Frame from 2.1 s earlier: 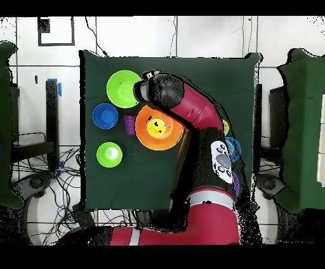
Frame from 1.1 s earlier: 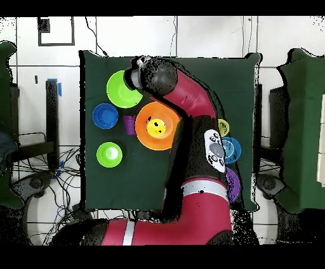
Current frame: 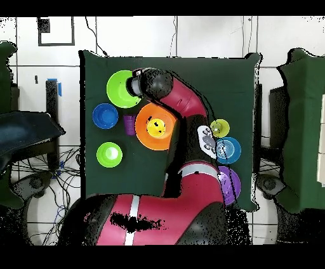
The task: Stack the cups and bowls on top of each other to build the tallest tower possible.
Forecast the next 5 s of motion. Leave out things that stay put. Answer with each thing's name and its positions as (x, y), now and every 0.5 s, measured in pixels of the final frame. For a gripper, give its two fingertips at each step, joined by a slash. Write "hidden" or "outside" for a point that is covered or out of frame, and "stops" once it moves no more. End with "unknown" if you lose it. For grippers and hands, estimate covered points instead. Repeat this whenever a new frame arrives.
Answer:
gripper: (138, 78)/(141, 88) (138, 80)/(140, 90) (137, 80)/(140, 90) (136, 84)/(140, 93) (137, 82)/(141, 92) (139, 81)/(144, 90) (141, 84)/(145, 93) (142, 84)/(146, 93) (141, 78)/(146, 87) (142, 76)/(146, 86) (138, 76)/(142, 85)

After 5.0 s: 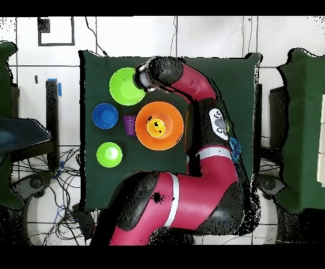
gripper: (138, 76)/(142, 85) (139, 81)/(144, 90) (142, 90)/(149, 98) (145, 86)/(152, 94) (147, 88)/(153, 96) (153, 90)/(160, 97) (160, 87)/(167, 94) (156, 84)/(163, 91) (157, 78)/(164, 87) (153, 74)/(159, 83) (145, 77)/(152, 85)

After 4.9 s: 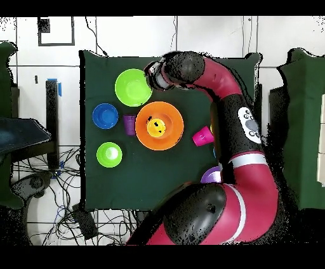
large green bowl: (134, 88) (134, 88) (134, 88) (134, 88) (134, 88) (134, 88) (134, 88) (134, 88) (134, 88) (134, 84) (135, 80)
gripper: (146, 76)/(153, 84) (143, 82)/(150, 89) (144, 86)/(151, 93) (145, 86)/(152, 93) (146, 90)/(152, 97) (147, 92)/(153, 99) (146, 92)/(153, 98) (145, 90)/(152, 96) (145, 88)/(152, 94) (147, 88)/(149, 90) (148, 86)/(148, 86)

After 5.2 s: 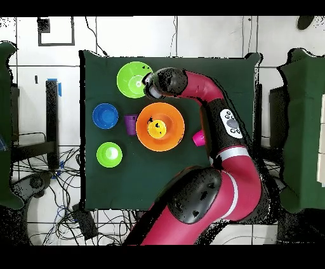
large green bowl: (136, 80) (136, 77) (136, 72) (135, 65) (135, 64) (137, 72) (138, 77) (136, 80) (136, 79) (144, 75) (142, 71)
gripper: (148, 86)/(148, 86) (148, 86)/(148, 86) (146, 84)/(146, 84) (145, 77)/(145, 77) (145, 76)/(145, 76) (148, 86)/(148, 86) (150, 90)/(150, 90) (146, 94)/(146, 94) (148, 92)/(148, 92) (156, 88)/(156, 88) (156, 83)/(156, 83)

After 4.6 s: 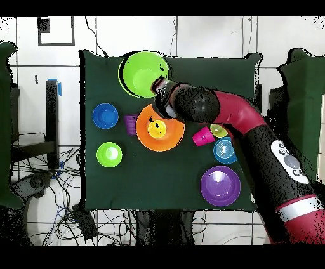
large green bowl: (145, 75) (141, 71) (147, 74) (173, 85) (188, 95) (168, 101) (168, 105) (168, 109) (164, 113) (162, 114) (162, 116)
gripper: (157, 87)/(157, 87) (155, 83)/(155, 83) (159, 85)/(159, 85) (202, 98)/(202, 98) (202, 106)/(202, 106) (182, 109)/(182, 109) (185, 114)/(185, 114) (181, 117)/(181, 117) (177, 120)/(177, 120) (174, 122)/(174, 122) (174, 123)/(174, 123)

